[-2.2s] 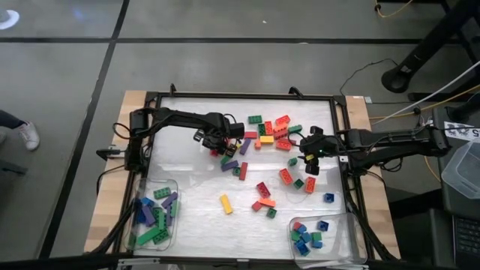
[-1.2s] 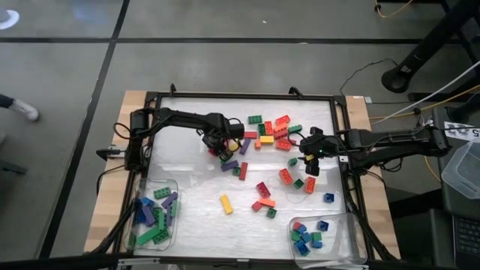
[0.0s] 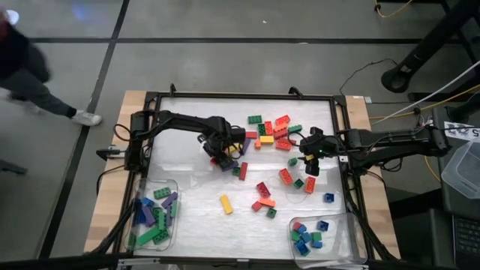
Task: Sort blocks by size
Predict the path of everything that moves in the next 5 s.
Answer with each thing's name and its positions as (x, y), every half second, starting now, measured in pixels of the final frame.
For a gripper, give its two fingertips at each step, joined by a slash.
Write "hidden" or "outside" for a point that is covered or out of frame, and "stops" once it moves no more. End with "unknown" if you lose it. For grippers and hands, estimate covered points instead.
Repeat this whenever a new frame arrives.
red narrow brick: (215, 160) (215, 160) (215, 159) (209, 160) hidden hidden hidden (155, 200) stops
small green square brick: (293, 161) (293, 161) (293, 161) (293, 161) hidden hidden hidden hidden hidden (308, 238) (307, 238)
robot's left gripper: (212, 157)/(216, 162) (211, 155)/(218, 162) (210, 157)/(214, 164) (202, 163)/(205, 168) (186, 175)/(189, 179) (156, 204)/(161, 211) (153, 201)/(159, 209) (204, 184)/(206, 193) (224, 157)/(227, 166) (225, 147)/(229, 154) (225, 148)/(229, 155)
robot's right gripper: (298, 158)/(300, 149) (298, 158)/(300, 149) (298, 158)/(300, 149) (294, 161)/(295, 152) (294, 165)/(294, 156) (293, 168)/(293, 160) (293, 168)/(293, 164) (290, 175)/(289, 170) (304, 215)/(304, 209) (314, 240)/(314, 231) (311, 237)/(310, 228)

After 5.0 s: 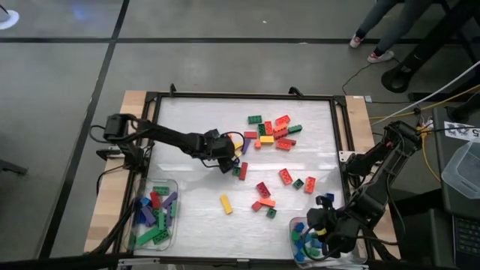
small green square brick: (307, 238) (307, 238) (307, 240) (306, 244) (305, 248) stops
robot's left gripper: (225, 148)/(229, 155) (229, 149)/(233, 156) (232, 151)/(236, 158) (231, 154)/(234, 161) (232, 159)/(233, 160) (218, 170)/(219, 171) (163, 202)/(165, 206) (153, 200)/(156, 209) stops
robot's right gripper: (311, 237)/(310, 228) (308, 234)/(307, 224) (308, 234)/(307, 224) (305, 231)/(304, 221) (298, 215)/(298, 206) (291, 179)/(294, 171) (283, 172)/(287, 165) (285, 175)/(290, 170) (283, 177)/(288, 172) stops

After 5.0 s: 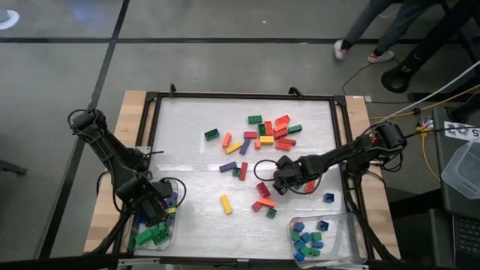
orange wide brick: hidden (259, 176) (241, 175) (239, 180) (238, 180) (239, 179) (229, 183) (202, 193) (175, 203) hidden hidden
robot's left gripper: (155, 197)/(157, 207) (172, 189)/(174, 198) (207, 179)/(209, 189) (225, 176)/(225, 187) (232, 172)/(233, 185) (235, 171)/(237, 184) (237, 173)/(238, 183) (233, 175)/(233, 180) (178, 200)/(177, 206) (163, 201)/(164, 206) (162, 196)/(164, 201)
robot's right gripper: (283, 178)/(287, 175) (259, 181)/(261, 177) (240, 181)/(240, 176) (238, 184)/(237, 179) (237, 184)/(236, 178) (237, 184)/(236, 178) (237, 184)/(236, 178) (236, 184)/(237, 174) (255, 186)/(260, 175) (256, 187)/(261, 177) (260, 194)/(265, 184)

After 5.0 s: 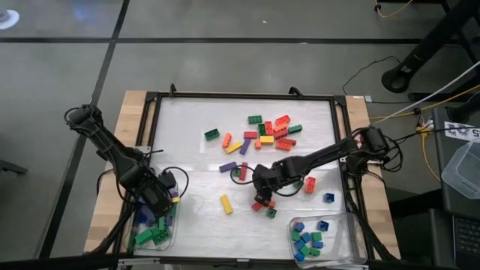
red wide brick: hidden hidden hidden (227, 178) (226, 173) (225, 172) (224, 172) (224, 172) (224, 173) (203, 183) (169, 198)
robot's left gripper: (162, 196)/(164, 201) (163, 195)/(165, 201) (173, 200)/(174, 205) (205, 188)/(207, 192) (213, 174)/(216, 177) (215, 167)/(218, 170) (222, 167)/(228, 174) (224, 164)/(230, 170) (225, 169)/(227, 171) (212, 169)/(213, 172) (160, 191)/(161, 194)
robot's right gripper: (260, 194)/(265, 184) (259, 192)/(265, 183) (259, 192)/(262, 186) (231, 190)/(231, 182) (225, 177)/(226, 169) (224, 174)/(225, 166) (223, 174)/(224, 166) (223, 174)/(224, 166) (223, 175)/(224, 166) (224, 178)/(225, 165) (233, 188)/(233, 175)

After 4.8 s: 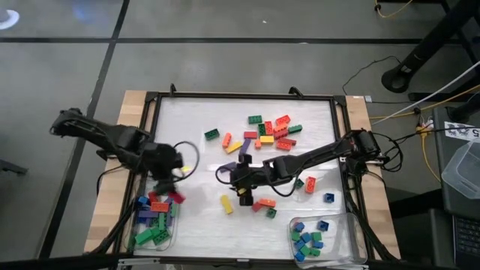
red wide brick: (175, 197) (159, 199) (161, 198) stops
robot's left gripper: (175, 189)/(176, 192) (156, 189)/(159, 194) (156, 188)/(160, 197) (161, 184)/(164, 192) (177, 182)/(178, 191) (198, 164)/(201, 174) (219, 165)/(221, 175) (226, 159)/(229, 168) (225, 159)/(229, 168) (225, 160)/(229, 168) (224, 165)/(226, 171)
robot's right gripper: (230, 188)/(230, 175) (234, 183)/(234, 171) (237, 176)/(238, 165) (238, 178)/(239, 167) (236, 180)/(236, 174) (248, 192)/(249, 186) (279, 227)/(279, 218) (305, 252)/(305, 242) (317, 247)/(318, 234) (318, 247)/(319, 231) (315, 246)/(314, 230)

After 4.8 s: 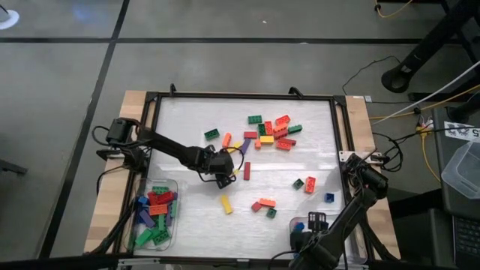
small red square brick: (257, 206) (257, 206) (257, 206) hidden hidden hidden hidden hidden hidden hidden (259, 236)
robot's left gripper: (223, 163)/(227, 171) (223, 170)/(224, 173) (213, 185)/(214, 189) (164, 200)/(165, 205) (146, 211)/(150, 215) (149, 210)/(152, 213) (148, 209)/(151, 213) (148, 208)/(153, 215) (158, 216)/(162, 224) (192, 194)/(195, 203) (223, 200)/(221, 209)
robot's right gripper: (318, 246)/(318, 230) (295, 230)/(292, 215) (263, 221)/(258, 207) (260, 214)/(253, 202) (260, 211)/(253, 199) (260, 214)/(254, 202) (261, 214)/(254, 202) (261, 214)/(254, 202) (259, 211)/(255, 205) (265, 209)/(261, 201) (275, 219)/(274, 217)

